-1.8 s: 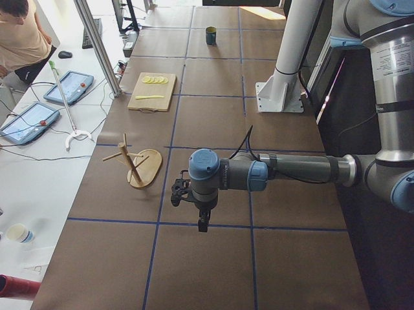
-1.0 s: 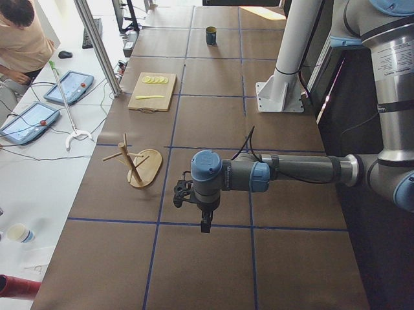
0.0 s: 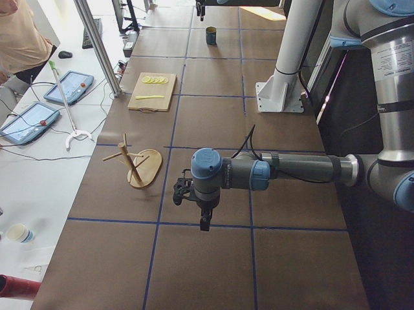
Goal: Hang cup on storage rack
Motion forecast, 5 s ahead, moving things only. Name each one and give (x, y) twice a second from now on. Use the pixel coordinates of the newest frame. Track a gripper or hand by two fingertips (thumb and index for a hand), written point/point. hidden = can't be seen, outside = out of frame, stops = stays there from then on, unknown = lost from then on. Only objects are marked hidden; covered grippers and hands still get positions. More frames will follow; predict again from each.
dark teal cup: (211, 36) (211, 36) (211, 36) (210, 36) (210, 37) (209, 46) (209, 65) (211, 80) (214, 93) stops
human hand on the left: (7, 77)/(3, 83) (6, 74)/(3, 80) (9, 71)/(7, 76) (23, 67)/(24, 71) (38, 63)/(40, 65) (43, 64)/(47, 66) (41, 68)/(44, 71) outside outside outside outside
human hand on the right: outside outside (43, 45)/(48, 43) (43, 48)/(47, 47) (43, 50)/(47, 51) (44, 53)/(47, 56) (45, 56)/(48, 59) outside outside outside outside
robot's right gripper: (202, 21)/(199, 16) (208, 27)/(205, 22) (211, 32)/(208, 27) (211, 34)/(209, 31) (209, 33)/(209, 33) (208, 42)/(208, 42) (209, 64)/(209, 63) (213, 80)/(213, 80) (212, 89)/(212, 88) (212, 83)/(211, 77) (203, 58)/(202, 50)

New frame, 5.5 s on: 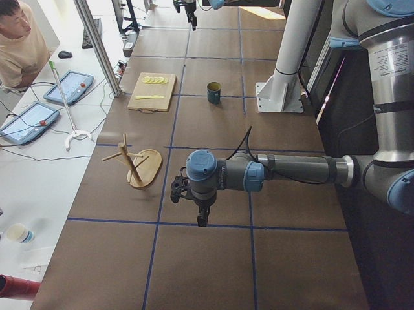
dark teal cup: (214, 93) (214, 93) (214, 93) (214, 93) (214, 93) (214, 93) (214, 93) (214, 92) (212, 90) (207, 84) (200, 78)
robot's left gripper: (204, 222)/(208, 200) (186, 208)/(192, 187) (182, 179)/(194, 162) (193, 140)/(207, 130) (204, 113)/(218, 106) (210, 100)/(223, 95) (209, 99)/(222, 95) (209, 104)/(222, 99) (213, 102)/(217, 101) (214, 93)/(217, 92) (208, 88)/(209, 85)
robot's right gripper: (194, 29)/(189, 21) (202, 8)/(198, 2) (210, 6)/(207, 0) stops

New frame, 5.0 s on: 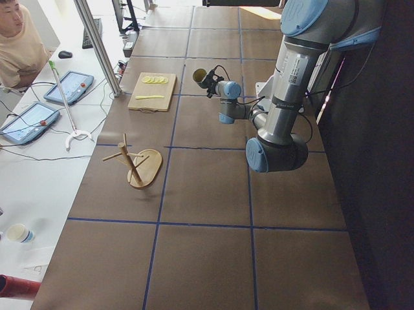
dark teal cup: (202, 78) (182, 79) (161, 80) (142, 90) (129, 108) (127, 121) (128, 128) (129, 135) (130, 139) stops
robot's left gripper: (208, 88)/(210, 85) (195, 80)/(195, 76) (176, 72)/(174, 69) (153, 84)/(150, 82) (137, 100)/(134, 99) (137, 114)/(134, 112) (138, 123)/(135, 122) (139, 129)/(136, 128) (140, 132)/(137, 131) (148, 133)/(136, 129) (163, 139)/(152, 135)

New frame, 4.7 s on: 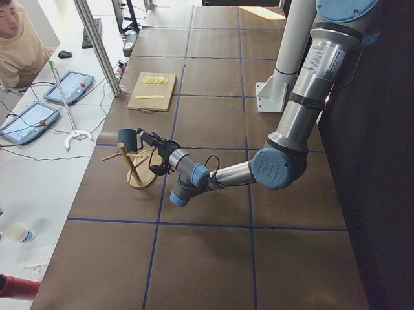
robot's left gripper: (152, 134)/(140, 130) (169, 141)/(161, 134) (176, 140)/(174, 124) (164, 129)/(169, 107) (159, 154)/(173, 136) (133, 196)/(153, 186) (121, 241)/(145, 236) (160, 253)/(176, 233) (186, 240)/(189, 216) (193, 240)/(194, 216) (191, 231)/(191, 208)

